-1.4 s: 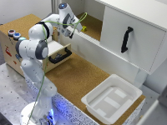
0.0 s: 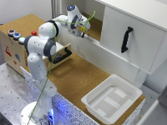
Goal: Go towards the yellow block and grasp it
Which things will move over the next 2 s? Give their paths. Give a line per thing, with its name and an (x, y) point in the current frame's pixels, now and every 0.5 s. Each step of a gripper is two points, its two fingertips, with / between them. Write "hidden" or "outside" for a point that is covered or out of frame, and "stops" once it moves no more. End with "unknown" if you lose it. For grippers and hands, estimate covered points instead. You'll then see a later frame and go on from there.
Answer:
gripper: (86, 28)/(78, 25) (87, 27)/(79, 24) (87, 27)/(79, 25) (86, 27)/(80, 25) (85, 26)/(82, 25)

